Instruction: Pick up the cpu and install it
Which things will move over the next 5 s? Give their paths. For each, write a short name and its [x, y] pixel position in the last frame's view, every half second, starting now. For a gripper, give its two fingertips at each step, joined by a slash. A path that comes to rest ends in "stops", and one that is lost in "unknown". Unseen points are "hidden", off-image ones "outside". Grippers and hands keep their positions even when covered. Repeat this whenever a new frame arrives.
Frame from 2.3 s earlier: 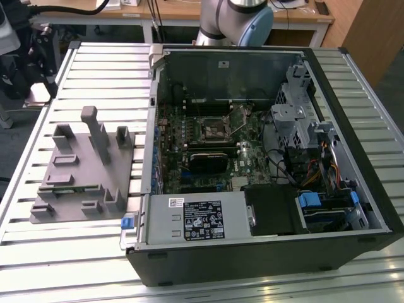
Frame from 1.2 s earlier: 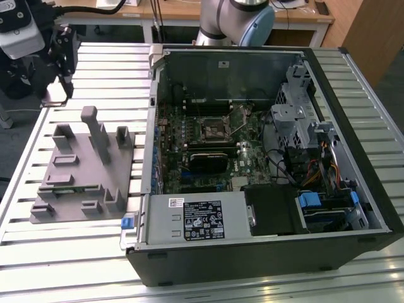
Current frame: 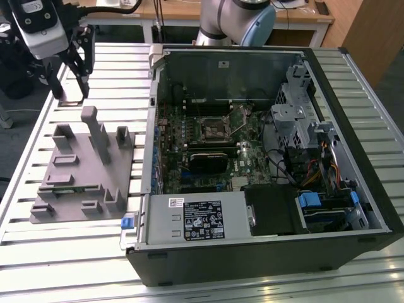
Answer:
square silver CPU: [71, 94] [77, 94] [83, 94] [88, 94] [92, 94] [97, 93] [101, 93] [105, 93] [109, 93] [114, 93] [119, 92]
black two-finger gripper: [58, 96]/[85, 95] [65, 96]/[92, 95] [71, 96]/[98, 95] [75, 96]/[102, 94] [80, 95]/[107, 94] [85, 95]/[111, 94] [89, 95]/[115, 94] [93, 95]/[119, 94] [97, 95]/[123, 93] [102, 94]/[127, 93] [106, 94]/[132, 93]

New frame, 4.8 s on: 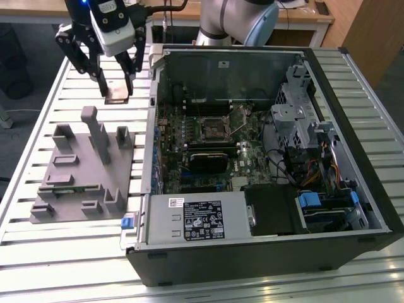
square silver CPU: [117, 92] [122, 92] [128, 91] [134, 91] [141, 90] [147, 89] [153, 88] [159, 87] [165, 86] [172, 85] [178, 84]
black two-finger gripper: [104, 94]/[130, 93] [110, 94]/[136, 92] [116, 93]/[141, 92] [122, 92]/[148, 91] [128, 92]/[154, 91] [134, 91]/[160, 90] [140, 90]/[166, 89] [147, 90]/[172, 88] [153, 89]/[178, 88] [159, 88]/[184, 86] [166, 87]/[191, 85]

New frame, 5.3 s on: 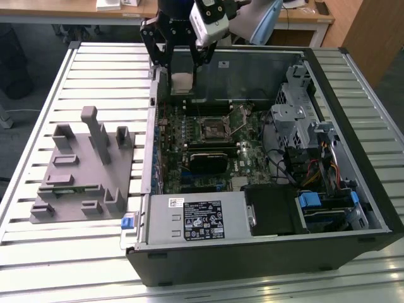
square silver CPU: [182, 83] [190, 83] [199, 83] [209, 83] [217, 83] [226, 83] [234, 83] [242, 83] [246, 83] stops
black two-finger gripper: [170, 86]/[194, 85] [178, 85]/[203, 85] [187, 85]/[211, 85] [196, 85]/[221, 85] [205, 85]/[229, 85] [213, 85]/[237, 85] [222, 85]/[245, 85] [230, 85]/[254, 85] [234, 85]/[257, 85] stops

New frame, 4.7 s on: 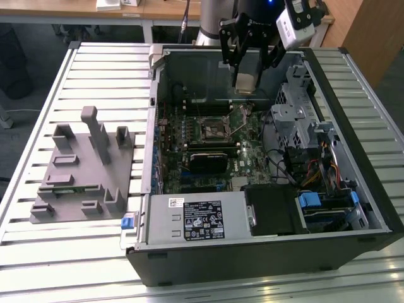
square silver CPU: [246, 83] [246, 84] [246, 85] [244, 85] [241, 86] [239, 86] [238, 87] [238, 89] [238, 90] stops
black two-finger gripper: [234, 85]/[257, 86] [234, 85]/[257, 87] [234, 85]/[257, 88] [232, 84]/[256, 89] [230, 84]/[253, 90] [227, 84]/[250, 91] [227, 84]/[249, 93] [227, 85]/[249, 94] [228, 85]/[248, 96] [229, 85]/[247, 98] [229, 86]/[247, 100]

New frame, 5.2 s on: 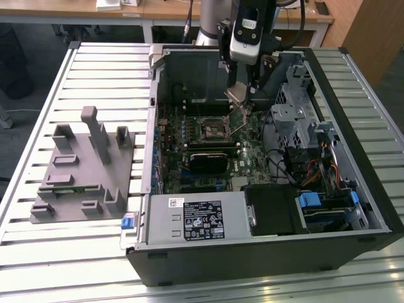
square silver CPU: [238, 93] [238, 94] [239, 95] [239, 96] [239, 97] [238, 98] [238, 99] [238, 100] [236, 101] [234, 101] [230, 100]
black two-finger gripper: [230, 86]/[246, 101] [231, 87]/[246, 103] [232, 87]/[245, 104] [233, 88]/[245, 105] [234, 89]/[244, 107] [234, 90]/[243, 108] [235, 90]/[242, 109] [235, 91]/[241, 110] [235, 92]/[239, 111] [234, 92]/[237, 111] [230, 91]/[233, 110]

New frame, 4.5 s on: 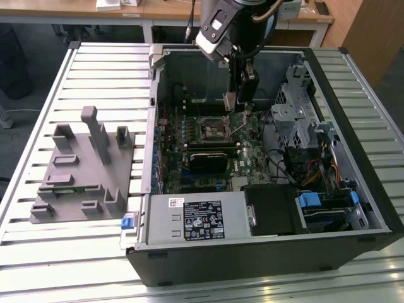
square silver CPU: [234, 101] [230, 100] [226, 98] [224, 99] [224, 100] [223, 102] [222, 103] [221, 105] [220, 106] [220, 108] [219, 109]
black two-finger gripper: [234, 92]/[237, 111] [230, 91]/[233, 110] [227, 89]/[229, 108] [225, 90]/[227, 108] [224, 91]/[226, 109] [223, 93]/[225, 111] [223, 94]/[225, 112] [222, 96]/[224, 113] [221, 98]/[223, 115] [221, 99]/[222, 116] [220, 101]/[221, 117]

